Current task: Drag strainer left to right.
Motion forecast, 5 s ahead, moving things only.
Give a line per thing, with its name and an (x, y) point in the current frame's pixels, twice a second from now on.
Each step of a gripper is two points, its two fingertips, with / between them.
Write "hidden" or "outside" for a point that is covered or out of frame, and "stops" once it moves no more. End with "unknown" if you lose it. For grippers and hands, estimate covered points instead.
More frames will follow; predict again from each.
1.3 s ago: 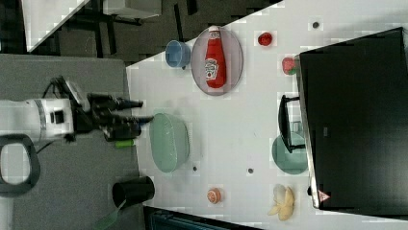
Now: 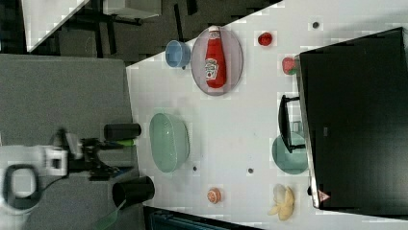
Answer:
green oval strainer: (169, 142) (169, 142) (169, 142) (171, 142) (174, 140) (178, 138) (192, 136) (206, 134) (219, 134) (235, 134) (248, 134)
black robot gripper: (124, 146)/(133, 168) (143, 140)/(150, 163) (162, 134)/(167, 159) (174, 130)/(178, 155) (177, 128)/(182, 153) (182, 126)/(186, 151) (205, 123)/(207, 147) (226, 120)/(225, 144) (232, 119)/(233, 146) (250, 117)/(250, 148) (256, 118)/(257, 151)

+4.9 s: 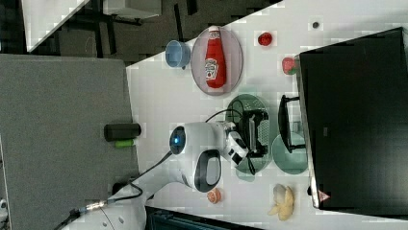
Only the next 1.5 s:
black robot gripper: (267, 116)/(266, 150) (222, 124)/(226, 156) (176, 132)/(185, 162) (136, 139)/(149, 168)

